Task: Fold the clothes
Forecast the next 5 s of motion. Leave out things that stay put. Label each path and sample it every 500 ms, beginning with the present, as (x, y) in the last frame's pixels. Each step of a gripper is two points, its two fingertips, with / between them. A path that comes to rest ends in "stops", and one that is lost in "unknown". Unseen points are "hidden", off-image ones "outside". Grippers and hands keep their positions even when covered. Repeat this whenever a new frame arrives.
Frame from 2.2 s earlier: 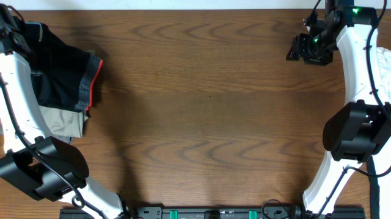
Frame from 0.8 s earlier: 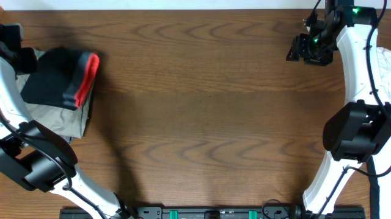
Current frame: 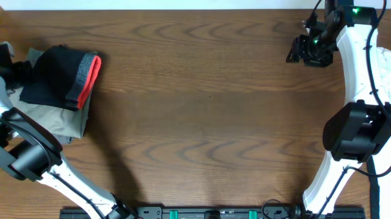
black shorts with red waistband: (60, 78) (60, 78) (60, 78) (58, 78) (56, 79) (50, 82) (48, 83) stops
robot's left gripper: (15, 81)/(36, 74) (23, 93)/(40, 84) (31, 88)/(35, 86) (30, 89)/(32, 88) (21, 88)/(23, 86) (12, 96)/(14, 94) (6, 99)/(9, 97) outside/(4, 101) (21, 78)/(29, 73) (52, 47)/(54, 47) (68, 63)/(69, 63)

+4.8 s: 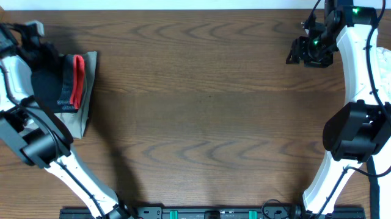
robot's left gripper: (59, 53)/(59, 53) (68, 63)/(69, 62) (62, 58)/(62, 58) (71, 71)/(71, 71) (81, 77)/(81, 77) (58, 59)/(58, 59) (51, 87)/(51, 86) (60, 99)/(60, 98) (15, 94)/(38, 72) (54, 60)/(84, 55) (108, 58)/(143, 67)
robot's right gripper: (287, 62)/(304, 65) (287, 63)/(304, 66) (287, 63)/(304, 65) (287, 62)/(304, 65) (282, 63)/(298, 65) (282, 62)/(298, 64) (282, 61)/(298, 63) (282, 62)/(298, 64) (283, 61)/(296, 63) (285, 59)/(316, 64) (295, 70)/(331, 74)

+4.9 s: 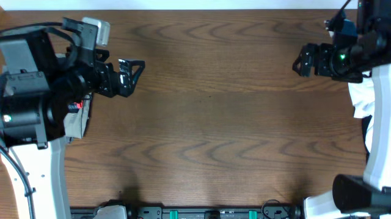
robot's left gripper: (110, 57)/(144, 66) (73, 85)/(119, 92) (81, 100)/(124, 105) stops
robot's right gripper: (294, 68)/(330, 73) (296, 91)/(338, 89) (311, 102)/(357, 103) (309, 100)/(354, 101) (309, 105)/(353, 105) (305, 113)/(348, 114) (290, 124)/(327, 124) (283, 120)/(317, 118) (289, 118)/(322, 118) (287, 121)/(320, 122) (287, 121)/(320, 122)

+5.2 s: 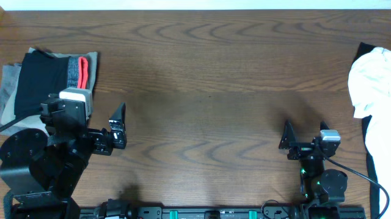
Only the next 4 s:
robot's left gripper: (81, 101)/(124, 106) (81, 101)/(124, 106) (91, 108)/(130, 110) (109, 107)/(142, 110) (111, 118)/(141, 118) (108, 123)/(137, 121) stops

